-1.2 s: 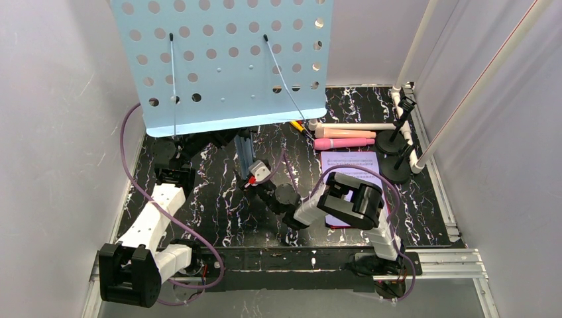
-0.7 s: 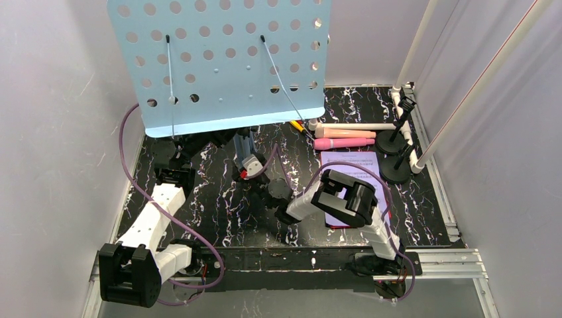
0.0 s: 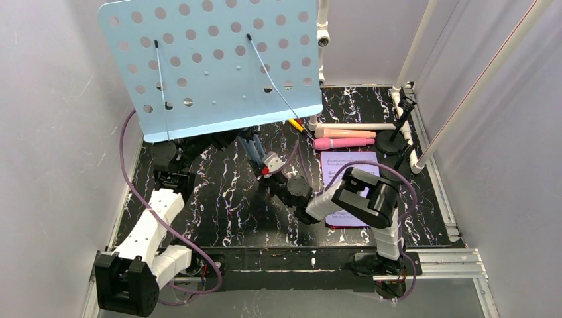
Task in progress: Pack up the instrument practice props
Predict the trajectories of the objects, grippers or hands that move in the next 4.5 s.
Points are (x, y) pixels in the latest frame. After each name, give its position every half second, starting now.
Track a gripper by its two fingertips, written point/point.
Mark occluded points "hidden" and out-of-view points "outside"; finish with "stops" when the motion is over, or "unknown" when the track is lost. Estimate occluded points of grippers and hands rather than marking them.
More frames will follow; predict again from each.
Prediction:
light blue music stand: (216, 80) (197, 86) (202, 107) (222, 137) (246, 145) (251, 144) stops
left gripper: (230, 127)/(238, 135) (223, 124)/(229, 134) (221, 131)/(227, 143) (226, 144)/(232, 157) (242, 145)/(244, 159) (241, 143)/(245, 158) (227, 144)/(237, 162) (212, 153)/(219, 174) (186, 170)/(200, 185) (147, 184)/(181, 185)
right gripper: (256, 174)/(269, 165) (249, 180)/(262, 170) (250, 189)/(261, 177) (256, 200)/(266, 185) (264, 203)/(273, 186) (265, 198)/(277, 184) (266, 195)/(278, 181) (274, 185)/(296, 173) (313, 176)/(341, 163) (359, 185)/(364, 160)

